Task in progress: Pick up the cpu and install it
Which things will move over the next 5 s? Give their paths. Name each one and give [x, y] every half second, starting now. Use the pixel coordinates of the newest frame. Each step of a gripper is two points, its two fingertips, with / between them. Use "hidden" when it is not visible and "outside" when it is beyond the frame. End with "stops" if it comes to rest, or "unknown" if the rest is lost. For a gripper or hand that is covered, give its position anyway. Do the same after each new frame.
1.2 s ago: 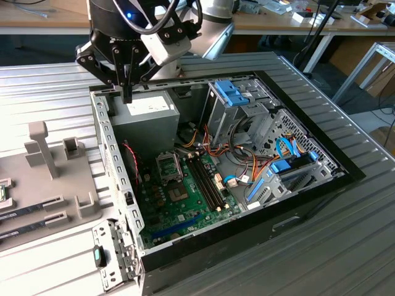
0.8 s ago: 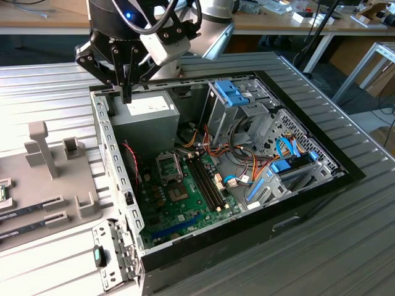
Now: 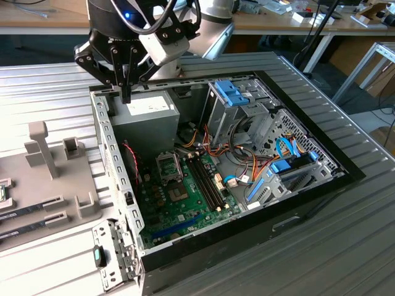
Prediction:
gripper: [126, 99]/[125, 99] [125, 99]/[124, 99] [124, 99]/[124, 99] [123, 99]/[123, 99] [123, 99]/[123, 99] [122, 99]/[122, 99] [121, 99]/[120, 99] [119, 100]/[119, 100] stops

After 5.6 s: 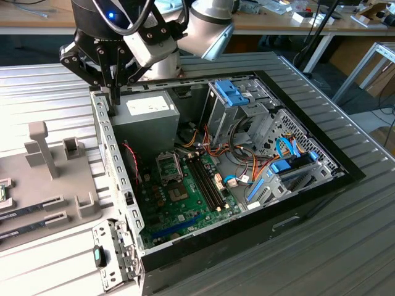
gripper: [115, 100]/[115, 100] [115, 100]/[114, 100] [113, 100]/[113, 100] [112, 101]/[111, 101] [111, 101]/[111, 101] [110, 101]/[110, 101] [109, 101]/[109, 101] stops

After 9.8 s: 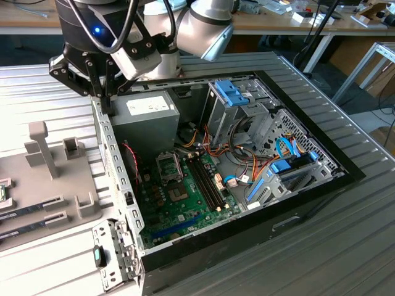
gripper: [106, 109]/[106, 109] [103, 109]/[102, 109] [102, 109]/[101, 109] [101, 110]/[100, 110] [100, 110]/[100, 110] [99, 110]/[99, 110] [99, 110]/[99, 110] [98, 110]/[98, 110] stops

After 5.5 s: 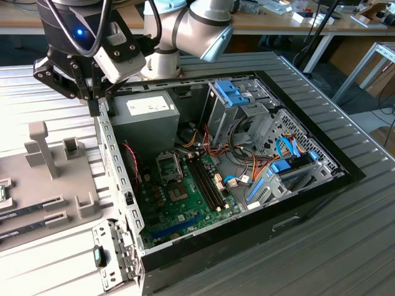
gripper: [95, 111]/[94, 111] [94, 111]/[94, 111] [93, 112]/[93, 112] [92, 112]/[92, 112] [92, 112]/[91, 112] [91, 112]/[90, 112] [90, 112]/[90, 112] [89, 112]/[89, 112] [88, 113]/[88, 113] stops

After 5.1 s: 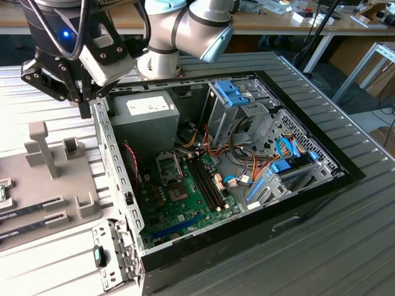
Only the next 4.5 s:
gripper: [86, 113]/[86, 113] [86, 113]/[85, 113] [83, 114]/[83, 114] [82, 114]/[81, 114] [80, 114]/[79, 115] [79, 115]/[78, 115] [78, 115]/[77, 115] [75, 115]/[75, 115] [73, 116]/[72, 116] [71, 116]/[71, 116]

